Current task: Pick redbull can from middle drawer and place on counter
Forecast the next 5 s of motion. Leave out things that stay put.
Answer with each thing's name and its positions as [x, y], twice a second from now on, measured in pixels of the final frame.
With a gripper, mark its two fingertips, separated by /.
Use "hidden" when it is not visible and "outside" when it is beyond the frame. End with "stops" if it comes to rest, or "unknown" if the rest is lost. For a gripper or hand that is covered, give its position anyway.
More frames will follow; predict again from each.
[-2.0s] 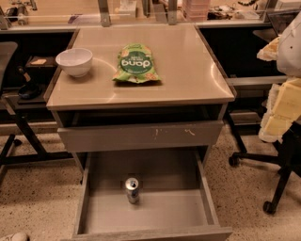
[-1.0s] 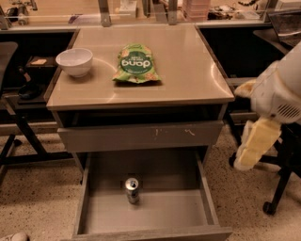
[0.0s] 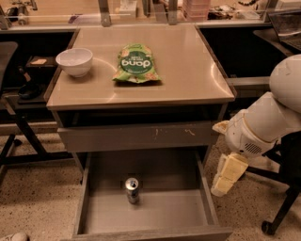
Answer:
black office chair: [287, 169] [289, 173] [291, 176] stops
robot gripper: [217, 193]/[214, 128] [200, 200]/[202, 138] [189, 203]/[194, 145] [180, 204]/[186, 151] [170, 207]/[179, 159] [162, 209]/[172, 165] [158, 211]/[168, 167] [144, 211]/[157, 168] [140, 213]/[153, 169] [138, 213]/[151, 170] [134, 209]/[146, 168]

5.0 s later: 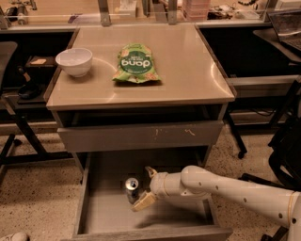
Red Bull can: [133, 191] [133, 191] [133, 191] [133, 191] [132, 192] [132, 193] [135, 195] [143, 190] [148, 184] [150, 168] [154, 144]
robot gripper: [134, 209]/[146, 168] [128, 210]/[140, 168] [121, 212]/[134, 169] [120, 208]/[131, 171] [120, 200]/[125, 178] [122, 195]/[125, 181] [124, 193]/[128, 181] [131, 187]/[136, 175] [136, 180]/[141, 169] [137, 163]/[143, 151] [140, 138]/[147, 127]

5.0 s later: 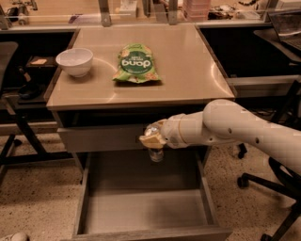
Red Bull can: [154, 144] [158, 141] [174, 121] [190, 101] [191, 93] [198, 81] [200, 72] [200, 66] [199, 64] stops
robot gripper: [140, 138]/[147, 127] [143, 135]/[150, 123] [160, 113]/[167, 103] [176, 92]/[183, 82] [178, 83]/[185, 74] [186, 68]/[193, 60] [190, 58]/[197, 51] [191, 52]/[197, 46] [190, 50]/[196, 44] stops

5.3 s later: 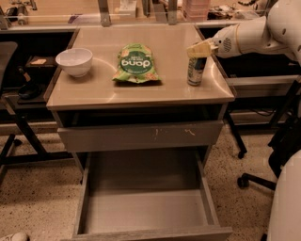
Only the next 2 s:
robot gripper: [188, 51]/[193, 45] [185, 55]/[194, 44] [182, 59]/[194, 44] [181, 59]/[199, 38] [181, 54]/[199, 32]

